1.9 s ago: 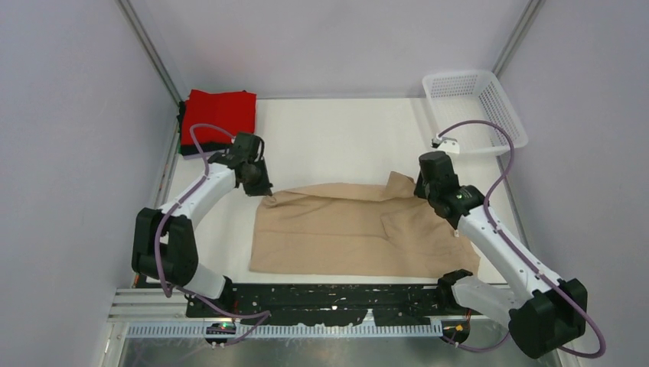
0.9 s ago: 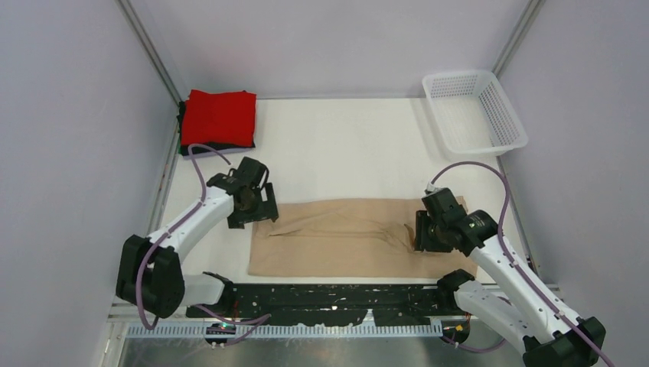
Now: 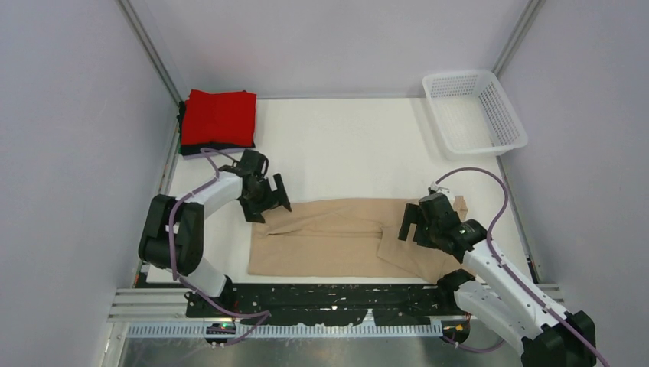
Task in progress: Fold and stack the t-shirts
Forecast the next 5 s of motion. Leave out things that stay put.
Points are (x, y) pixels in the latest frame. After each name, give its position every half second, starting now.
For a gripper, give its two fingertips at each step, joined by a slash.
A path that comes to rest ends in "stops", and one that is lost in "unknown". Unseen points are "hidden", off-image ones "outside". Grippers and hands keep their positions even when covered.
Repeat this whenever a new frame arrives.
tan t-shirt: (362, 238) (353, 232) (342, 218) (339, 207) (337, 196) (333, 188) (331, 192) stops
robot's left gripper: (264, 220)/(289, 209) (251, 215)/(274, 199) (278, 217)/(304, 209) (291, 240)/(316, 237) (327, 244)/(352, 244) (322, 256)/(347, 258) (294, 247)/(321, 254) (278, 264)/(294, 265) (288, 270)/(288, 270) stops
robot's right gripper: (400, 234)/(429, 241) (402, 225)/(427, 238) (390, 191)/(415, 202) (371, 159)/(395, 168) (334, 120)/(353, 131) (329, 110)/(348, 118) (346, 96)/(371, 97) (356, 201)/(384, 199) (346, 258)/(367, 245) (350, 285)/(361, 275) (356, 280)/(358, 278)

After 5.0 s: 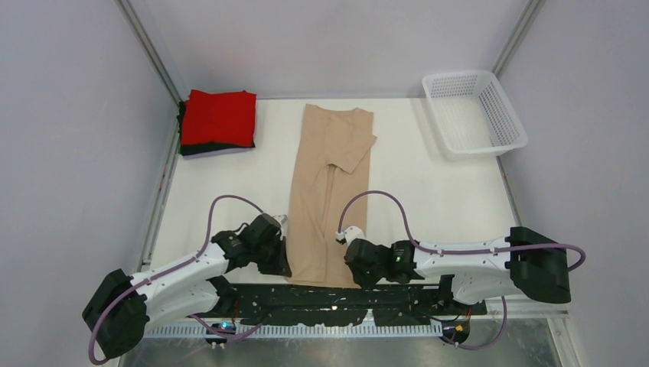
tan t-shirt: (331, 196) (331, 188) (332, 173) (333, 168) (333, 165) (333, 164) (333, 164) (334, 164) (334, 166) (327, 192) (324, 194)
robot's left gripper: (289, 274)/(290, 274) (297, 256)/(298, 256) (300, 212)/(301, 212) (303, 183)/(304, 183) (299, 173)/(309, 171) (284, 173)/(308, 165) (276, 222)/(296, 214) (295, 213)/(296, 212) (294, 213)/(295, 213) (278, 239)/(279, 239) (271, 223)/(272, 223)
robot's right gripper: (356, 281)/(359, 278) (351, 261)/(353, 260) (354, 218)/(357, 218) (357, 195)/(360, 195) (356, 182)/(362, 183) (357, 164)/(382, 167) (353, 210)/(378, 208) (353, 218)/(371, 217) (357, 219)/(358, 219) (351, 253)/(352, 253) (354, 228)/(355, 228)

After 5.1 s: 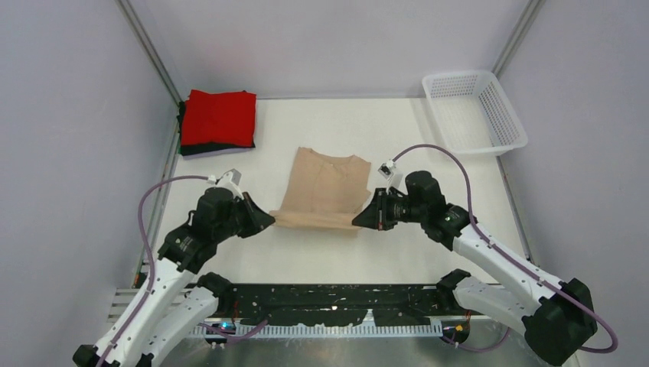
tan t-shirt: (324, 192) (324, 189) (324, 186) (325, 181) (326, 180) (326, 180) (328, 185) (335, 203) (338, 209) (342, 208) (340, 203)
robot's left gripper: (271, 218)/(272, 218) (278, 179)/(278, 179) (289, 156)/(290, 156) (297, 150)/(298, 150) (283, 153)/(307, 143) (299, 154)/(321, 144) (306, 152)/(326, 140) (296, 183)/(319, 173) (277, 206)/(302, 196) (298, 208)/(316, 202) (317, 197)/(318, 197)
robot's right gripper: (355, 223)/(356, 222) (359, 189)/(360, 189) (363, 171)/(363, 172) (362, 164)/(365, 166) (365, 157)/(378, 163) (343, 161)/(355, 163) (340, 149)/(357, 155) (342, 170)/(362, 175) (394, 169)/(417, 178) (417, 179)/(441, 190) (423, 182)/(447, 194)

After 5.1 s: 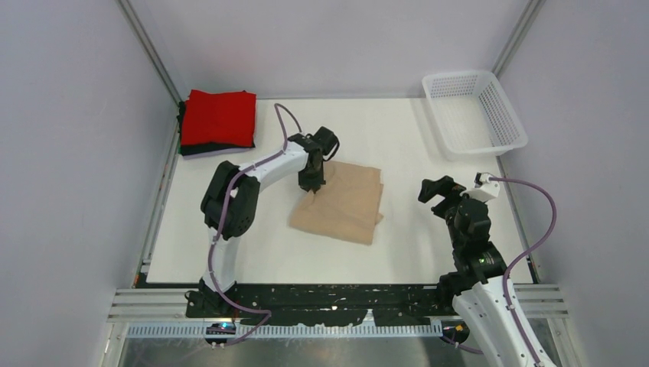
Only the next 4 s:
tan t-shirt: (340, 202) (290, 161) (251, 127) (240, 107) (228, 104) (218, 114) stops
robot's left gripper: (311, 190)/(312, 190) (267, 136)/(269, 137) (238, 102)/(239, 102) (232, 83)/(233, 83) (210, 76)/(212, 76) (183, 94)/(206, 95) (177, 81)/(208, 72) (236, 175)/(264, 168) (238, 204)/(263, 195)
robot's right gripper: (423, 182)/(448, 195) (421, 185)/(446, 197) (421, 189)/(447, 202) (419, 191)/(445, 203) (419, 191)/(446, 203) (420, 192)/(448, 204) (422, 189)/(449, 201) (422, 190)/(449, 201) (415, 200)/(442, 210)

